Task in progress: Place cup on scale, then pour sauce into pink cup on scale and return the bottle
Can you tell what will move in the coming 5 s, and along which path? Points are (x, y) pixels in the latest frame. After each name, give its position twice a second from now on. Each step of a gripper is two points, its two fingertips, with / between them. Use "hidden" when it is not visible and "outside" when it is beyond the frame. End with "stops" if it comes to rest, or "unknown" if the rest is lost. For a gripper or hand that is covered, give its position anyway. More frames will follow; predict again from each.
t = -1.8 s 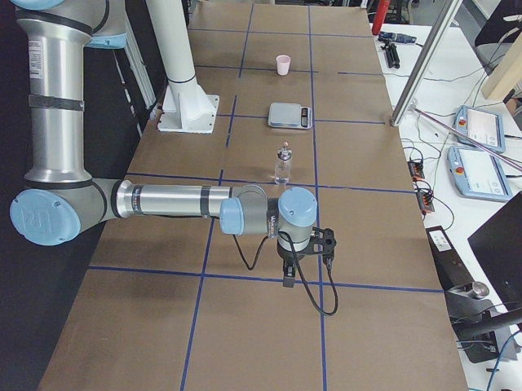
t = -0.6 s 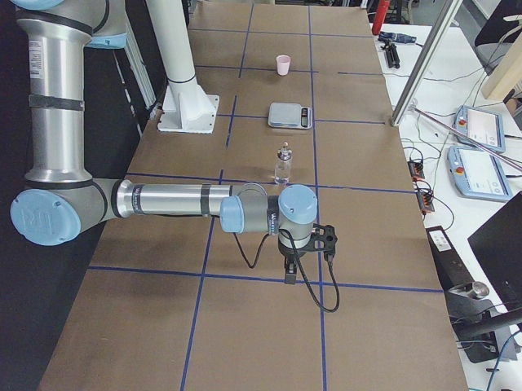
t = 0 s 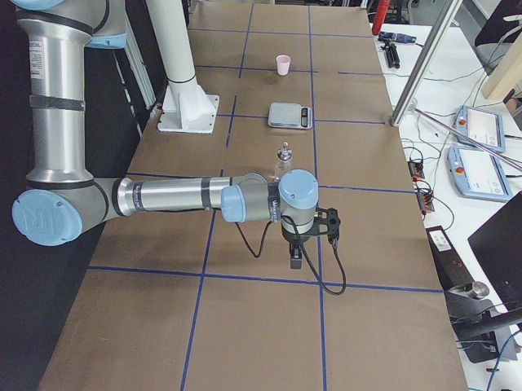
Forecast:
robot's left gripper: outside/(301, 0) (299, 14)/(296, 20) (296, 28)/(296, 36) (293, 38)/(293, 46) (289, 44)/(290, 52) (286, 49)/(287, 57) (285, 52)/(286, 60) (285, 52)/(285, 61) (285, 53)/(285, 61) stops

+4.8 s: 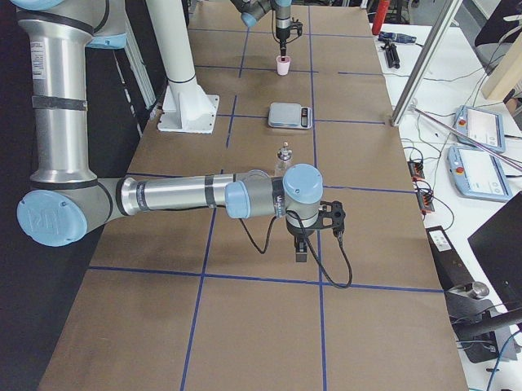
pink cup: (283, 64) (281, 61) (279, 57) (277, 53) (280, 63) (283, 75) (287, 86) (287, 96) (288, 100) stops
robot's left gripper: (285, 56)/(285, 61) (283, 58)/(283, 62) (282, 60)/(282, 60) (279, 49)/(279, 49) (284, 47)/(284, 47) (292, 59)/(292, 59) (287, 79)/(287, 79) (286, 92)/(287, 92) (287, 96)/(288, 96) stops

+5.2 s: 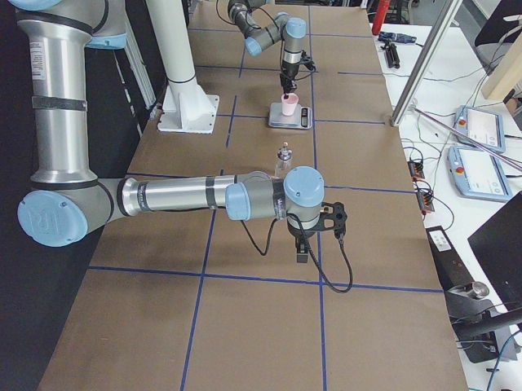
robot's left gripper: (288, 98)/(288, 98) (288, 96)/(292, 101) (286, 90)/(294, 99) (283, 76)/(289, 86) (295, 43)/(296, 51) (309, 20)/(306, 29) (313, 8)/(309, 17) outside/(311, 1) outside outside outside
robot's right gripper: (301, 227)/(301, 256) (302, 227)/(302, 255) (302, 227)/(302, 255) (302, 223)/(303, 251) (302, 218)/(303, 247) (302, 192)/(300, 219) (286, 166)/(285, 191) (277, 150)/(274, 173) (271, 139)/(267, 160) (262, 129)/(257, 148) (261, 126)/(258, 144)

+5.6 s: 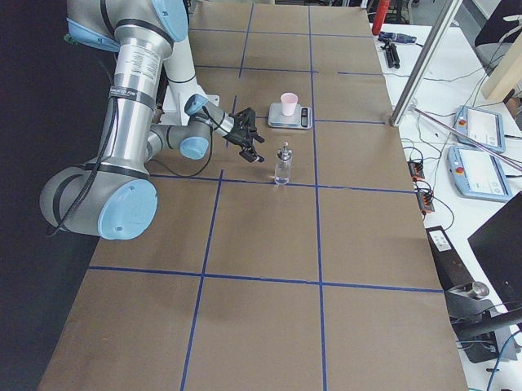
robot's right gripper: (263, 143)/(263, 161) (264, 154)/(265, 171) (266, 153)/(267, 170) (266, 155)/(268, 172) (269, 156)/(270, 172) (270, 155)/(272, 171) (271, 155)/(272, 171) (272, 157)/(274, 173) (275, 159)/(277, 175) (281, 160)/(282, 175) (285, 162)/(286, 178)

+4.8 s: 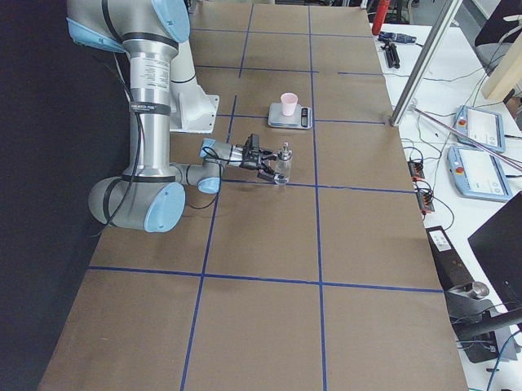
clear glass sauce bottle: (283, 165) (284, 166) (285, 166) (285, 165) (285, 165) (286, 162) (289, 153) (291, 143) (297, 131) (300, 124) (301, 120)
robot's right gripper: (283, 161)/(284, 177) (285, 162)/(287, 177) (286, 159)/(288, 175) (288, 158)/(290, 173) (290, 160)/(292, 175) (293, 161)/(294, 172) (296, 149)/(298, 160) (299, 139)/(302, 148) (304, 131)/(309, 135) (307, 122)/(312, 123) (308, 117)/(313, 117)

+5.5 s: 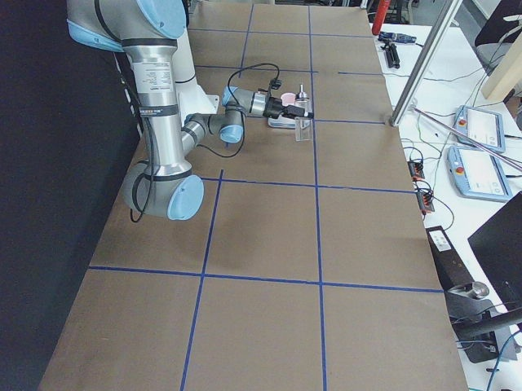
clear glass sauce bottle: (303, 116) (302, 115) (302, 114) (301, 114) (300, 114) (299, 114) (298, 112) (297, 111) stops
robot's right gripper: (310, 119)/(314, 117) (308, 116)/(312, 111) (309, 116)/(312, 110) (309, 120)/(311, 113) (307, 118)/(310, 110) (305, 117)/(307, 108) (305, 116)/(307, 106) (305, 114)/(307, 103) (304, 114)/(305, 102) stops

